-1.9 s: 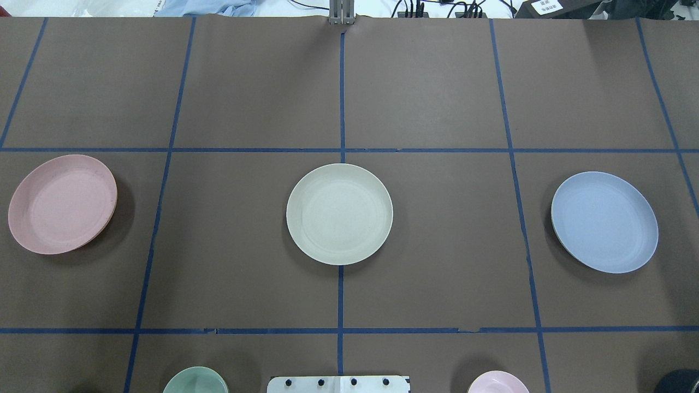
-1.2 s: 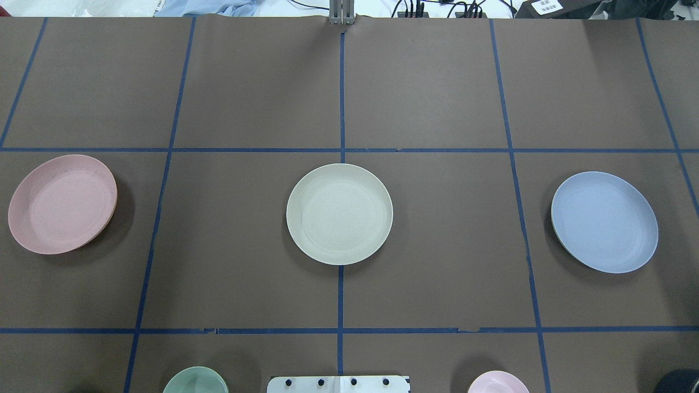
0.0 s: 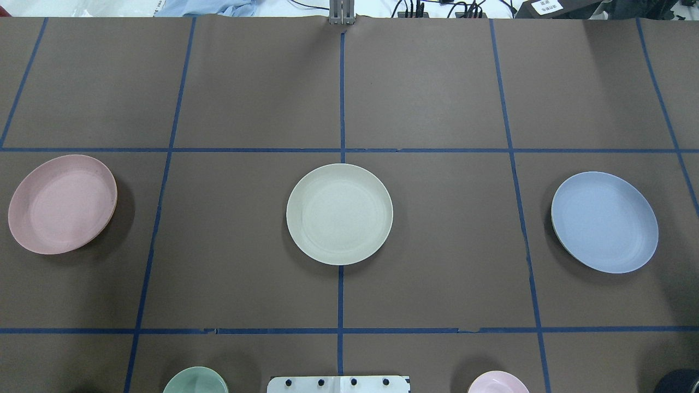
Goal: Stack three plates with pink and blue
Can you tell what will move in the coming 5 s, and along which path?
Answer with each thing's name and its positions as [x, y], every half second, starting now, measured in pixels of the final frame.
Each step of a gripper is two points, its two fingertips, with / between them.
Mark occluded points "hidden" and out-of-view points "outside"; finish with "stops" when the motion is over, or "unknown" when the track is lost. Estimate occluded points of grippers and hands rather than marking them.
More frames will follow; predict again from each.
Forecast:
pink plate: [62, 204] [62, 204] [62, 204] [62, 204] [63, 215] [99, 194] [153, 171] [238, 164] [279, 184] [320, 204] [341, 214]
robot's left gripper: outside outside outside/[19, 194] [4, 196]/[24, 201] [22, 202]/[29, 204] [45, 198]/[46, 198] [101, 145]/[102, 145] [218, 155]/[220, 155] [276, 192]/[278, 192] [283, 204]/[292, 203] [251, 187]/[291, 188]
robot's right gripper: outside outside outside outside outside outside outside outside outside outside [696, 181]/outside

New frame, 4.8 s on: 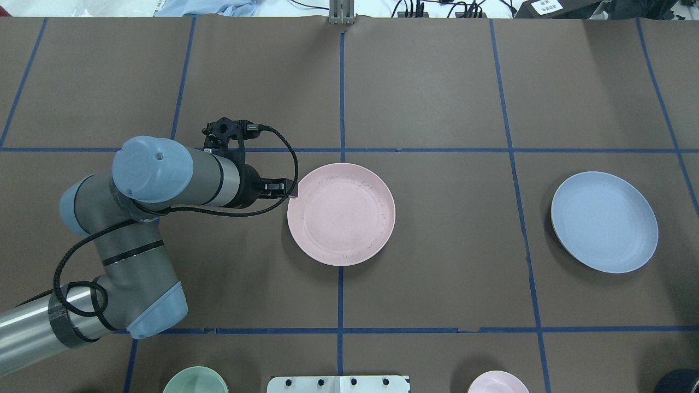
blue plate: [604, 222] [604, 222] [600, 221] [587, 219] [574, 218] [520, 168] [438, 152] [368, 186] [341, 213] stops
robot's left gripper: [265, 194]/[293, 193] [248, 185]/[289, 185] [247, 183]/[288, 184] [246, 183]/[287, 184] [246, 183]/[286, 184] [232, 178]/[272, 181] [139, 143]/[182, 158] [98, 126]/[141, 145] [96, 126]/[139, 145] [90, 129]/[133, 147] [26, 123]/[74, 138]
robot's right gripper: outside [681, 201]/outside [648, 225]/[680, 220] [644, 235]/[660, 232] [618, 212]/[621, 212] [571, 165]/[573, 166] [488, 142]/[490, 142] [412, 194]/[415, 194] [380, 198]/[410, 203] [408, 161]/[451, 169] [521, 122]/[566, 115]

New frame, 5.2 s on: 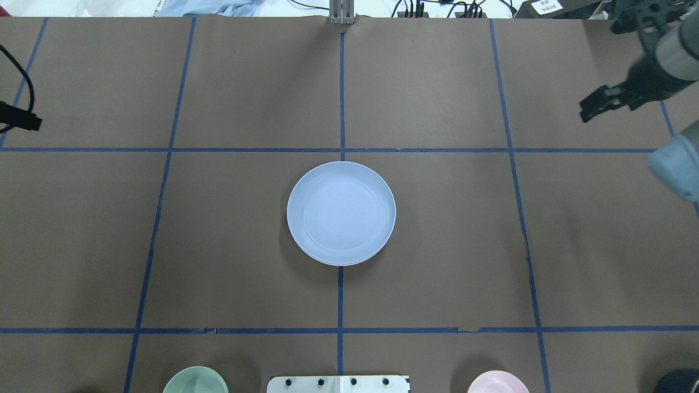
robot's left gripper: outside/[35, 125] outside outside outside outside outside stops
robot's right gripper: [584, 120]/[627, 109] outside outside stops

